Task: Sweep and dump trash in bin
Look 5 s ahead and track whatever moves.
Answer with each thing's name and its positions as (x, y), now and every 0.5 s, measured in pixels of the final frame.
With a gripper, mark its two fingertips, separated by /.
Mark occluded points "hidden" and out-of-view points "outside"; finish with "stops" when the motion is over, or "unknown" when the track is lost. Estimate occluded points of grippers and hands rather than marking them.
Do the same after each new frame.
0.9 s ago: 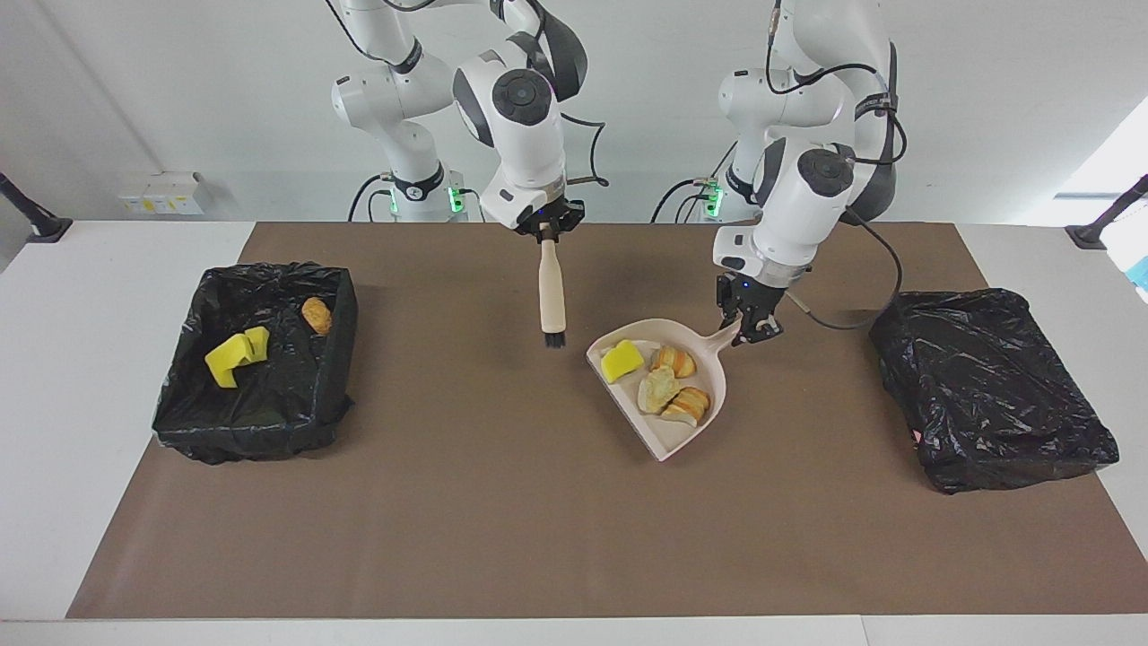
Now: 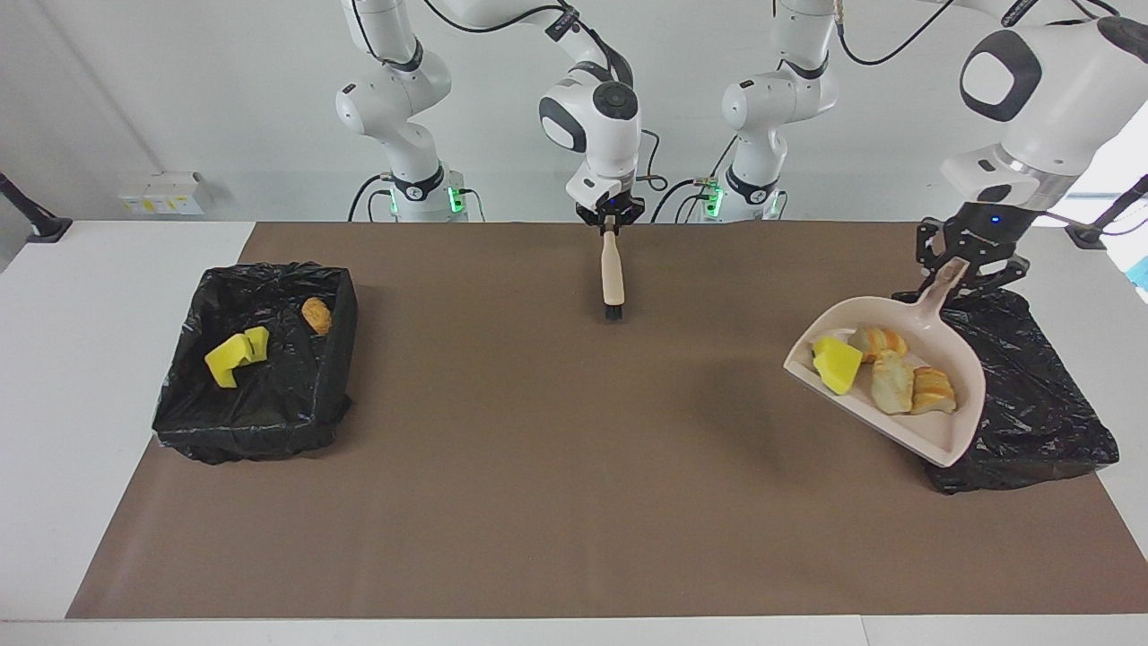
beige dustpan: (892, 371) (1034, 371) (1075, 358) (1086, 355) (1095, 352) (1098, 343) (1035, 353) (896, 370) (732, 384) (636, 403) (608, 415)
yellow sponge piece: (836, 364) (971, 354) (1014, 340) (974, 336) (935, 336) (935, 336) (935, 336) hidden (935, 336) stops
small golden croissant: (883, 343) (1027, 343) (1075, 332) (1038, 349) (1002, 367) stops
pale bread piece: (892, 382) (1031, 377) (1055, 357) (1015, 366) (980, 377) (981, 377) (981, 377) hidden (981, 377) stops
striped golden bread piece: (931, 389) (1075, 388) (1109, 379) (1060, 394) (1016, 411) stops
robot's left gripper: (929, 289)/(950, 299) (1082, 291)/(1106, 301) outside outside outside outside (1139, 260)/outside (913, 275)/(936, 282) (718, 295)/(737, 299) (628, 331)/(646, 334) (602, 339)/(619, 342)
robot's right gripper: (603, 234)/(615, 234) (593, 233)/(625, 232) (544, 226)/(593, 222) (440, 249)/(497, 238) (336, 267)/(397, 252) (271, 258)/(338, 250) (246, 252)/(312, 251) (235, 223)/(300, 224) (245, 224)/(310, 224) stops

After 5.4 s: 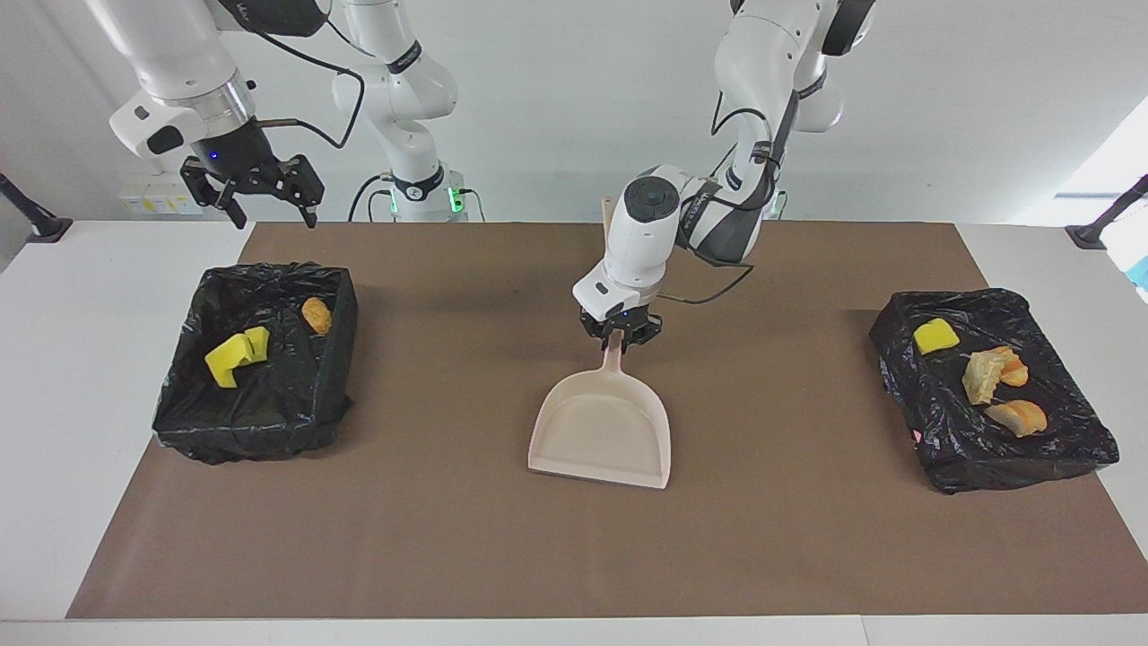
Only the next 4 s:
robot's left gripper: (604, 348)/(621, 351) (600, 350)/(621, 350) (597, 350)/(647, 350) (696, 352)/(751, 354) (796, 307)/(855, 312) (835, 243)/(895, 244) (844, 230)/(903, 229) (871, 216)/(932, 215) (874, 215)/(934, 215)

